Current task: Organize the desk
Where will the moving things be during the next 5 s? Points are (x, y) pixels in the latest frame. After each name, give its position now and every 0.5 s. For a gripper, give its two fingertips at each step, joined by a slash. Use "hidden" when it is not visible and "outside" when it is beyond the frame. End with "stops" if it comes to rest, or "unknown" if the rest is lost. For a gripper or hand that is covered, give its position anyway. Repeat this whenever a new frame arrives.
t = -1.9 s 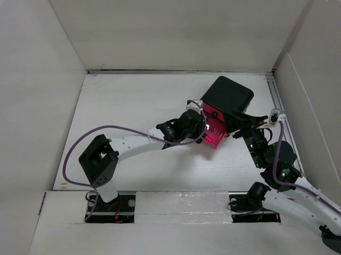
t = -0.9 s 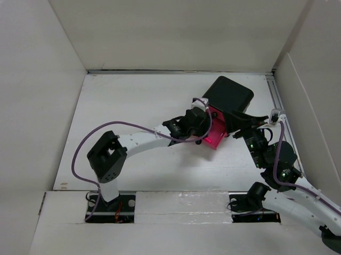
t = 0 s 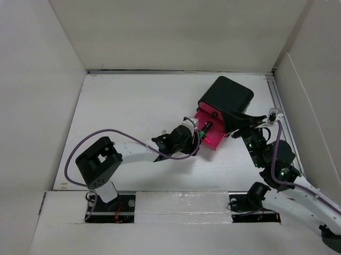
pink middle drawer: (212, 129) (212, 129) (212, 128) (216, 123) (220, 115) (223, 111) (222, 105) stops
green and black marker: (205, 130) (205, 130) (205, 129) (210, 123) hidden hidden hidden hidden hidden hidden hidden
robot's left gripper: (189, 144)/(197, 147) (197, 141)/(202, 143) (198, 140)/(202, 142) (202, 134)/(206, 135) (208, 127)/(211, 128) (211, 121)/(215, 122) (212, 118)/(216, 118) (206, 118)/(216, 119) (202, 119)/(213, 120) (208, 126)/(217, 129) (206, 125)/(214, 127)

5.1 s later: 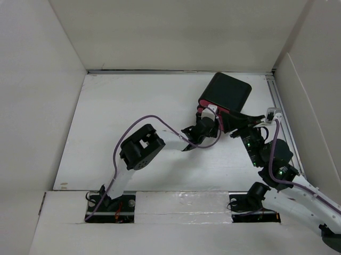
pink bottom drawer: (220, 110) (220, 110) (217, 115) (211, 127) (209, 130) stops
grey oblong eraser: hidden hidden (164, 135) (164, 135) (164, 135) hidden hidden hidden (201, 127) (200, 129) (200, 132)
robot's left gripper: (207, 124)/(215, 127) (210, 125)/(213, 126) (208, 129)/(211, 130) (201, 139)/(205, 140) (192, 139)/(206, 144) (160, 126)/(169, 124) (159, 138)/(166, 136) (165, 134)/(166, 134) (189, 121)/(191, 121) (190, 124)/(199, 125) (178, 137)/(185, 138)
robot's right gripper: (221, 110)/(229, 109) (220, 110)/(229, 109) (219, 110)/(227, 109) (218, 110)/(227, 109) (218, 110)/(227, 109) (229, 110)/(230, 110) (222, 111)/(231, 109) (221, 110)/(230, 109) (220, 111)/(228, 109) stops

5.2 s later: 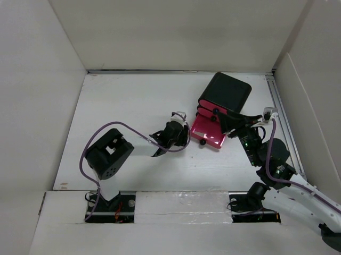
pink bottom drawer: (209, 130) (208, 129) (208, 129) (208, 129) (208, 129) (208, 129) (209, 128) (212, 124) (217, 116) (220, 109) (221, 108)
robot's left gripper: (178, 136)/(186, 138) (182, 131)/(188, 133) (183, 132)/(187, 133) (186, 127)/(189, 128) (203, 123)/(212, 127) (189, 138)/(195, 140) (196, 142)/(201, 144) (201, 140)/(202, 140) (208, 128)/(208, 129) (210, 123)/(211, 124) (192, 127)/(206, 131)

